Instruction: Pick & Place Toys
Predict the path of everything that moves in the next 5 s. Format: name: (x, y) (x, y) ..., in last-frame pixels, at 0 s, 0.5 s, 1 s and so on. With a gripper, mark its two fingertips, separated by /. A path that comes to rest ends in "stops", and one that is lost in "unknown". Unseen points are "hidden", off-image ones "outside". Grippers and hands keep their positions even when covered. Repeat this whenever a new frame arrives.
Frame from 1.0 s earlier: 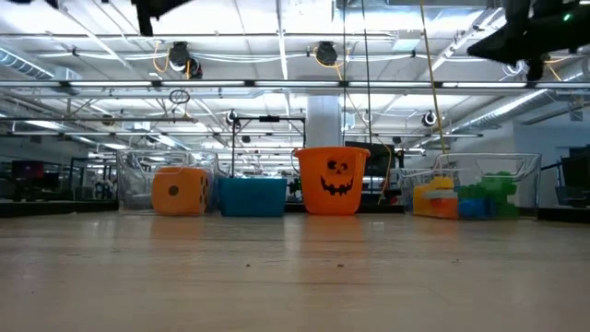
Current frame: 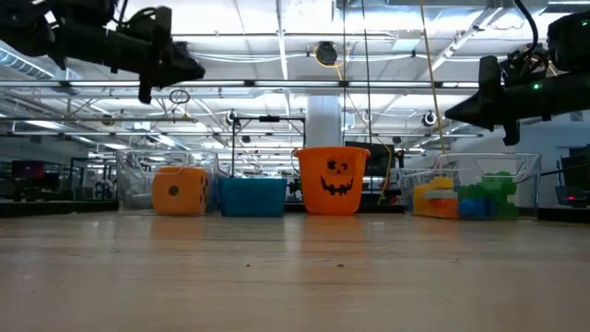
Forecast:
robot's left gripper: (206, 71)/(208, 67) (197, 76)/(198, 76) (178, 78)/(178, 77) (170, 88)/(170, 87) (163, 104)/(163, 103) (161, 108)/(162, 108) (164, 116)/(165, 115) (162, 125)/(163, 124) stops

